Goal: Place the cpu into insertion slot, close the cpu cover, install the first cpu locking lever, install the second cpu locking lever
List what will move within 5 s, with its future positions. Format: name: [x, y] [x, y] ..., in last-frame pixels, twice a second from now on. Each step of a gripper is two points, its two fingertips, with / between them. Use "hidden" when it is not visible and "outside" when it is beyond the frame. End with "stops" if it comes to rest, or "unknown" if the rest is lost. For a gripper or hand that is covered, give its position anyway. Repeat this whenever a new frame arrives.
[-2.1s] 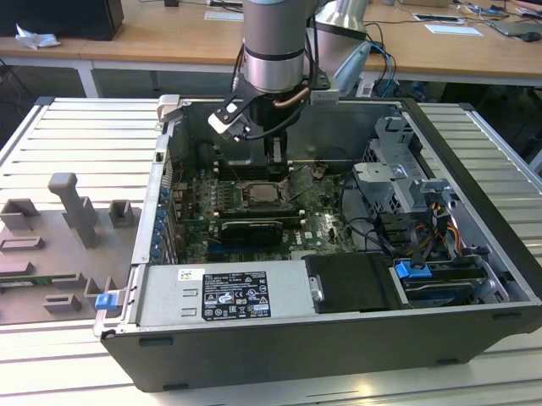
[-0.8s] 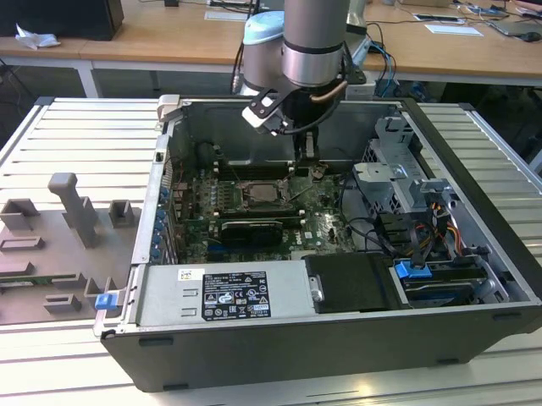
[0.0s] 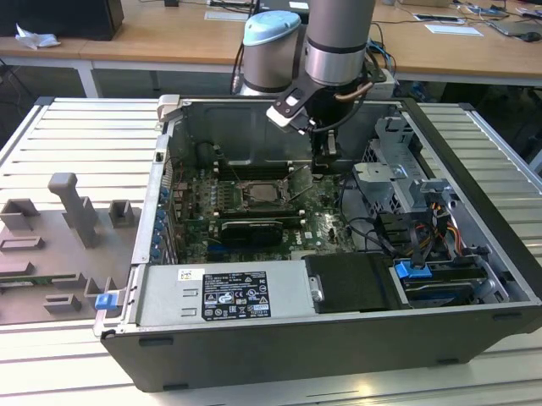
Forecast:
metal CPU socket cover: [298, 183] [298, 183] [298, 183] [297, 182] [295, 181] [291, 180] [285, 179] [281, 181] [278, 182] [274, 184] [269, 188]
gripper: [319, 183]/[319, 183] [322, 183]/[322, 182] [324, 183]/[324, 183] [322, 185]/[322, 185] [315, 186]/[315, 185] [310, 186]/[310, 186] [304, 186]/[304, 186] [299, 187]/[299, 186] [296, 188]/[296, 188] [288, 191]/[287, 191] [283, 194]/[283, 194]

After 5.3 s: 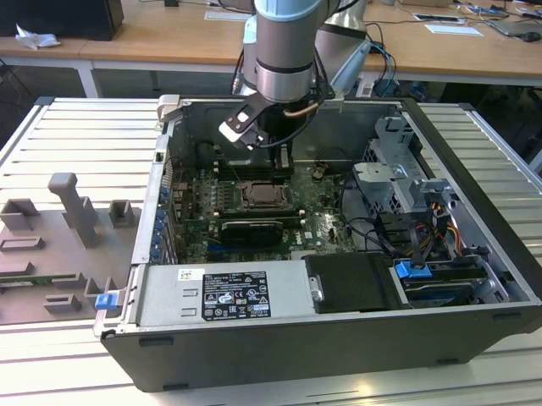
gripper: [279, 194]/[279, 194] [271, 194]/[271, 194] [267, 195]/[267, 195] [266, 195]/[266, 195] [266, 194]/[266, 194] [266, 191]/[266, 191] [267, 185]/[267, 185] [267, 179]/[267, 179] stops

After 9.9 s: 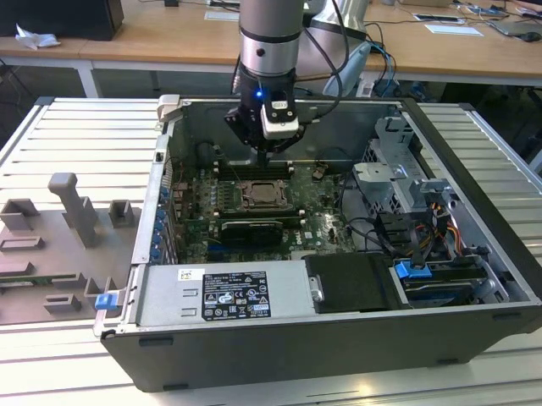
gripper: [264, 177]/[263, 177] [263, 177]/[263, 177] [263, 177]/[263, 177] [263, 177]/[262, 177] [262, 177]/[262, 177] [262, 177]/[262, 177] [261, 177]/[261, 177] [252, 178]/[252, 178] [248, 178]/[248, 178] [241, 179]/[241, 179] [231, 180]/[230, 180]

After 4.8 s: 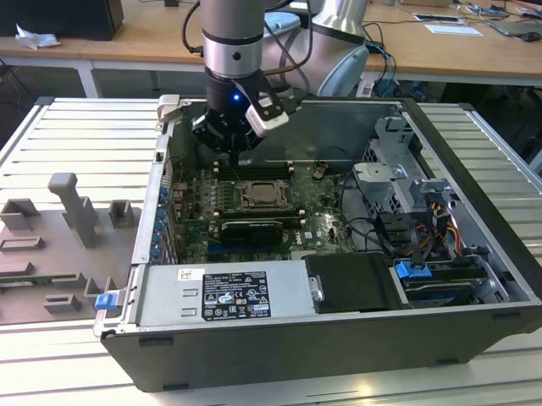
thin metal CPU locking lever: [233, 170] [233, 170] [233, 170] [233, 170] [233, 170] [235, 169] [238, 168] [251, 171] [258, 173] stops
gripper: [235, 179]/[235, 179] [224, 180]/[224, 180] [219, 179]/[219, 179] [219, 176]/[218, 176] [219, 174]/[219, 174] [223, 173]/[223, 173] [230, 173]/[229, 173] [237, 172]/[237, 172] [243, 173]/[243, 173] [247, 172]/[246, 172] [250, 171]/[250, 171]

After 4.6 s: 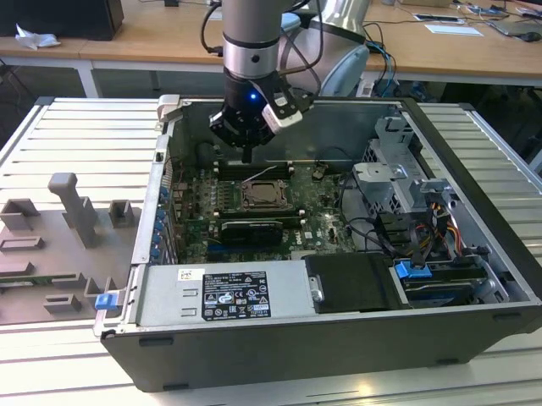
gripper: [247, 171]/[247, 171] [251, 172]/[251, 172] [258, 175]/[258, 175] [262, 176]/[262, 176] [264, 177]/[263, 177] [265, 177]/[265, 177] [266, 177]/[266, 177] [267, 178]/[267, 178] [268, 179]/[268, 179] stops

